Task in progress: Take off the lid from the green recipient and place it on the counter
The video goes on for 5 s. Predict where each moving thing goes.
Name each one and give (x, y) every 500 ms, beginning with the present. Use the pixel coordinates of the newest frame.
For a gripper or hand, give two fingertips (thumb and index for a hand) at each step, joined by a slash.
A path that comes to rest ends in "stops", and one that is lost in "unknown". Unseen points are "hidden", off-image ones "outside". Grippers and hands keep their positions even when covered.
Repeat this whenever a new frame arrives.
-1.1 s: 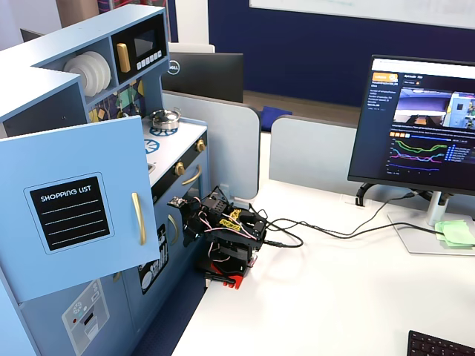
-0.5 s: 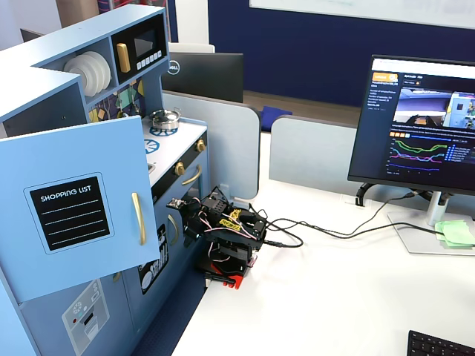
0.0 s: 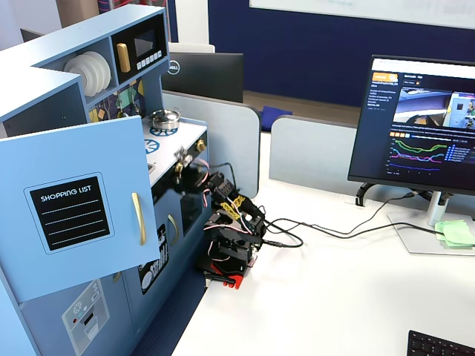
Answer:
green lid: hidden hidden hidden hidden hidden hidden hidden hidden (149, 124) (150, 135) (151, 146)
black robot gripper: (152, 197)/(154, 195) (144, 180)/(147, 175) (136, 164)/(140, 155) (128, 154)/(135, 140) (123, 154)/(131, 139) (122, 153)/(128, 143) (122, 146)/(126, 140) (127, 134)/(131, 128) (141, 128)/(146, 124) (152, 138)/(157, 135) (152, 148)/(158, 144)
human hand: outside outside outside outside (468, 274)/(473, 318) (469, 278)/(474, 321) outside outside outside (468, 251)/(455, 280) (468, 260)/(461, 288)

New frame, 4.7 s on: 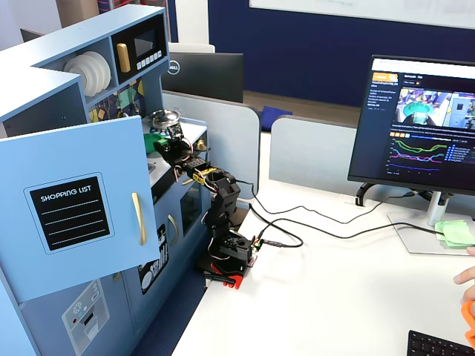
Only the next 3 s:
black robot gripper: (154, 145)/(159, 142) (151, 150)/(157, 146) (149, 153)/(157, 148) (149, 170)/(160, 158) (156, 207)/(164, 196) (169, 231)/(175, 225) (185, 247)/(188, 243)
human hand: (468, 251)/(455, 280) (468, 267)/(466, 293) (469, 280)/(474, 304) outside outside outside outside

